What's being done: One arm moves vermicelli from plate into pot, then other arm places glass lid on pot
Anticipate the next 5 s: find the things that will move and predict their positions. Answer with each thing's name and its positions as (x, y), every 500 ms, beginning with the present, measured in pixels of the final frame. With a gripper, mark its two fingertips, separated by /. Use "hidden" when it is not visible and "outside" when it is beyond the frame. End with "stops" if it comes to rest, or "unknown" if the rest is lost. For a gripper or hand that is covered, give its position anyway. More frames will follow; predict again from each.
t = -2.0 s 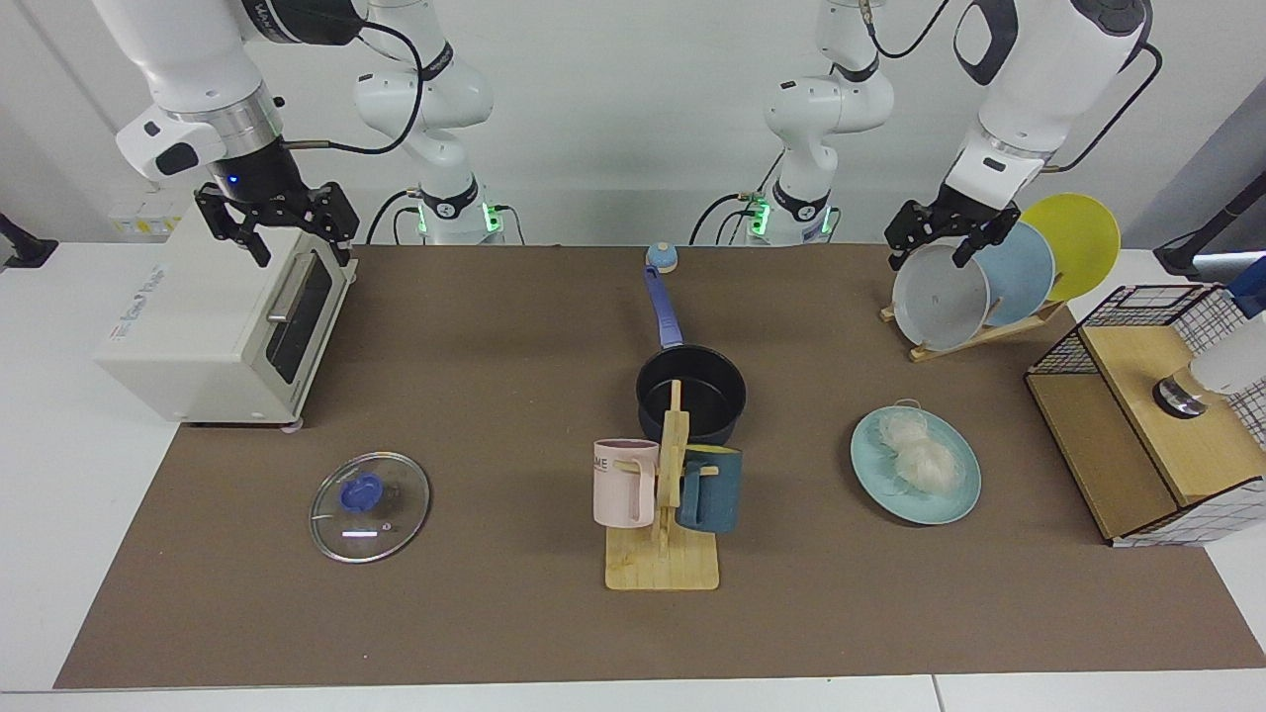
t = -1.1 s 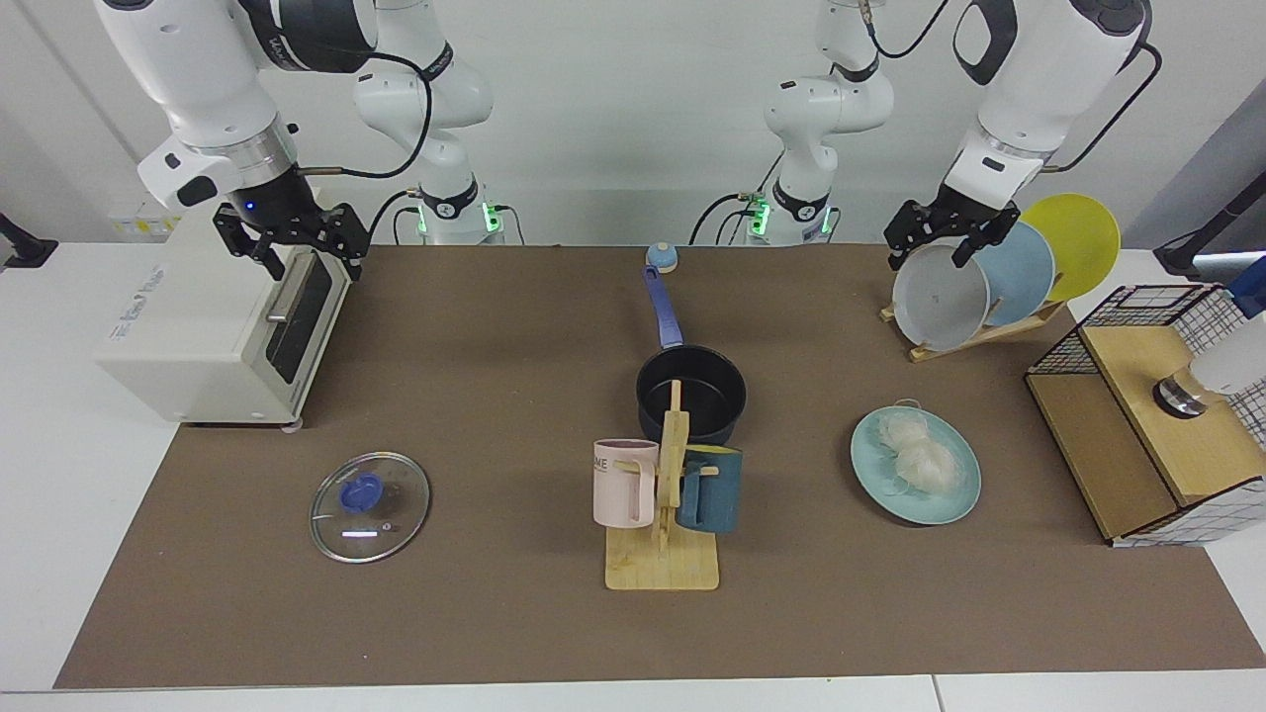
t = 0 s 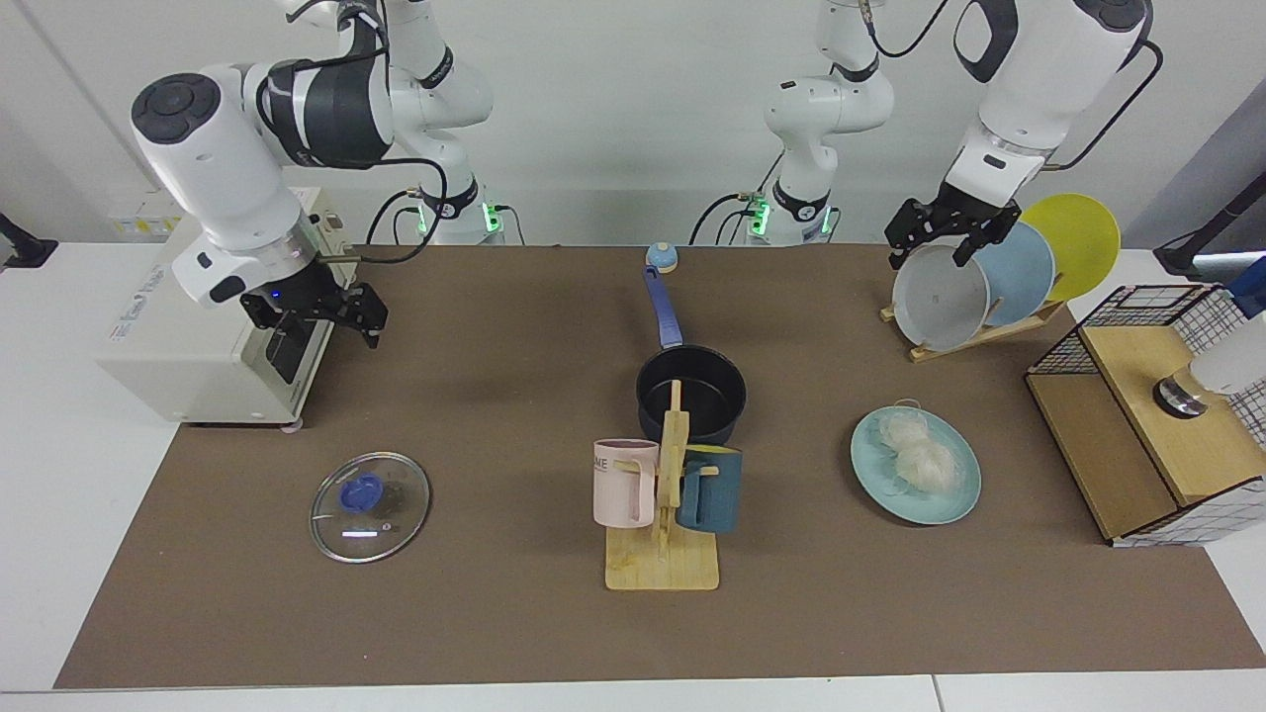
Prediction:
white vermicelli bundle: (920, 453) (920, 453) (920, 453) (920, 453) (920, 453) (920, 453) (920, 447) (918, 425) (802, 370) (715, 362) (696, 381)
glass lid with blue knob: (370, 506) (370, 506) (370, 506) (370, 506) (370, 506) (370, 506) (370, 506) (370, 506) (373, 505) (369, 489) (368, 430)
robot's left gripper: (896, 265)/(956, 262) (897, 264)/(957, 261) (919, 292)/(977, 287) (942, 399)/(991, 385) (936, 462)/(973, 436) (905, 474)/(943, 449) (908, 469)/(933, 457) (918, 454)/(937, 444) (801, 382)/(822, 373) (692, 360)/(715, 355) (674, 376)/(695, 373)
robot's right gripper: (306, 343)/(374, 344) (312, 422)/(378, 424) (308, 474)/(371, 474) (318, 501)/(381, 500) (328, 517)/(390, 516) (342, 512)/(403, 511) (340, 497)/(400, 495) (335, 493)/(395, 491) (355, 495)/(388, 494) (360, 481)/(389, 480) (357, 416)/(388, 414)

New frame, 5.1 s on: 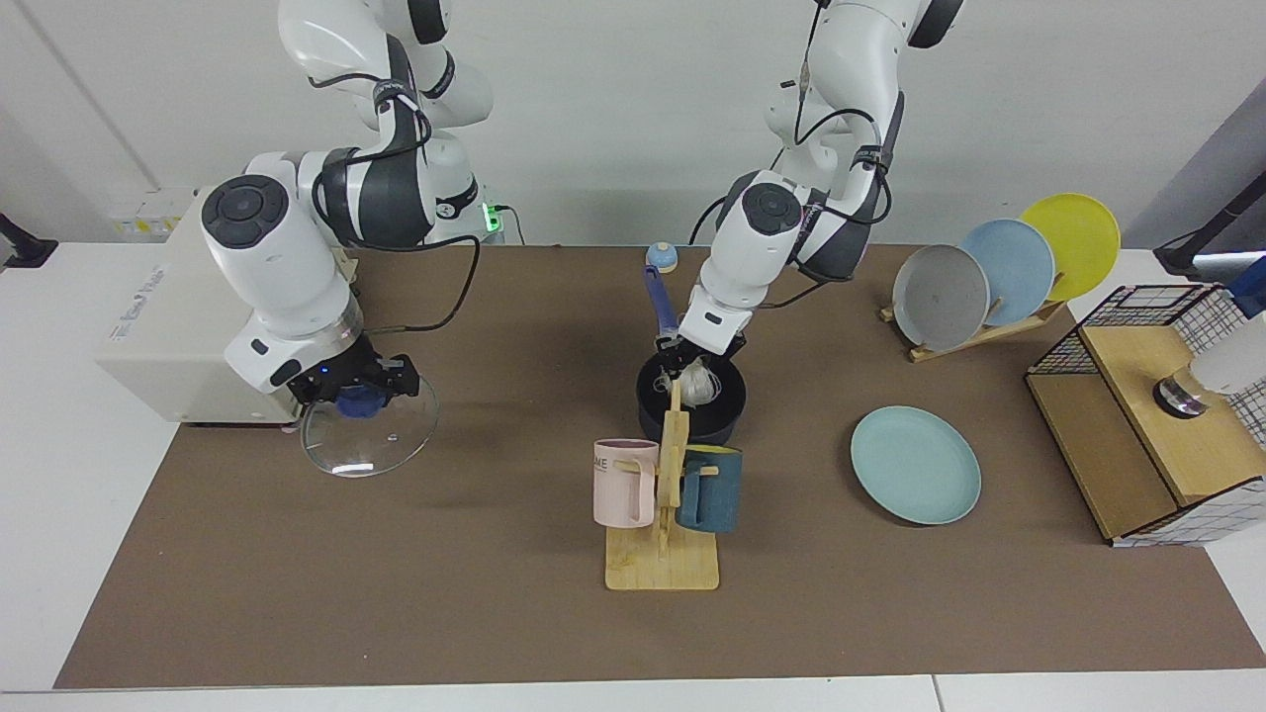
glass lid with blue knob: (368, 421) (391, 379) (408, 352) (467, 342) (565, 340) (643, 350) (687, 357) (690, 376) (693, 386) stops
robot's left gripper: (674, 379)/(695, 375) (674, 395)/(693, 391) (672, 396)/(719, 387) (758, 363)/(812, 351) (875, 284)/(934, 277) (903, 265)/(963, 261) (913, 266)/(973, 261) stops
robot's right gripper: (358, 410)/(388, 407) (378, 367)/(408, 364) (399, 344)/(426, 341) (452, 334)/(480, 334) (551, 330)/(577, 332) (633, 340)/(659, 344) (675, 345)/(700, 349) (680, 362)/(705, 366) (683, 374)/(708, 378) stops

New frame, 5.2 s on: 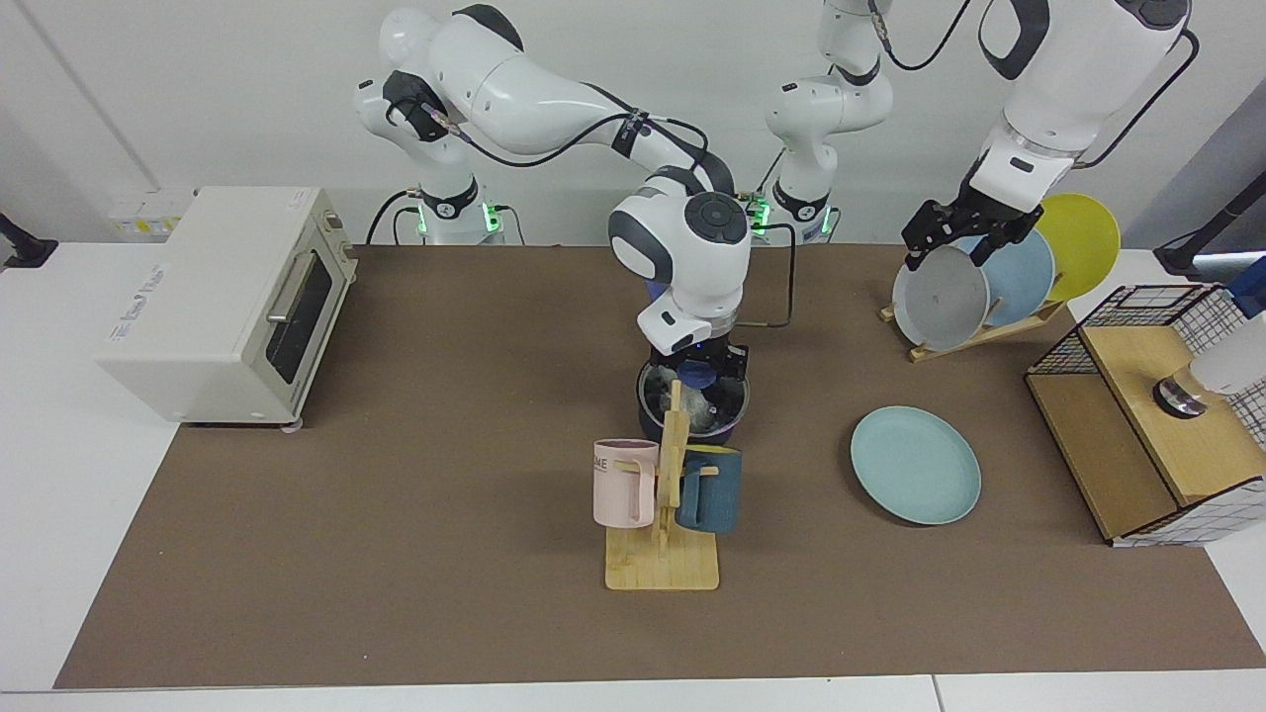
robot's right gripper: (683, 380)/(707, 384) (682, 378)/(706, 383) (678, 378)/(711, 383) (670, 370)/(725, 378) (667, 337)/(727, 343) (564, 326)/(632, 328) (371, 306)/(446, 307) (269, 279)/(347, 284) (224, 229)/(298, 233) (235, 225)/(307, 228) (271, 250)/(343, 254)

